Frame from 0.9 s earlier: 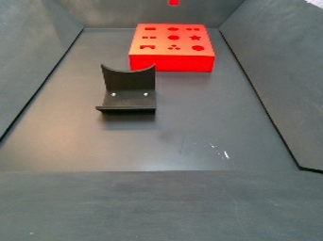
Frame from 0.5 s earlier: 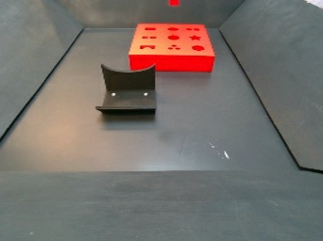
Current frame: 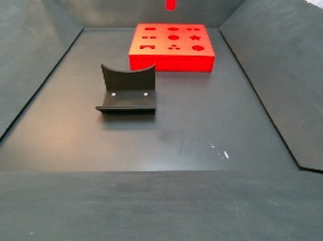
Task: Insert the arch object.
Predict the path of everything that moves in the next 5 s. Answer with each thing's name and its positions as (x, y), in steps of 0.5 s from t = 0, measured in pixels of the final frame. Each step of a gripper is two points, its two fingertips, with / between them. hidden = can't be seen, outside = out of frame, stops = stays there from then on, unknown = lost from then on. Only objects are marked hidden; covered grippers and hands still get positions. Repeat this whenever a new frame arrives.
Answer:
red arch peg: (171, 5) (165, 5) (155, 5) (145, 12) (143, 17) (140, 18) (145, 20) (144, 22) (147, 25) (149, 28) (150, 30)
robot gripper: outside outside outside outside outside outside outside (143, 2)/(144, 0) (145, 9)/(146, 6) (148, 16)/(148, 12) (149, 21)/(150, 17)

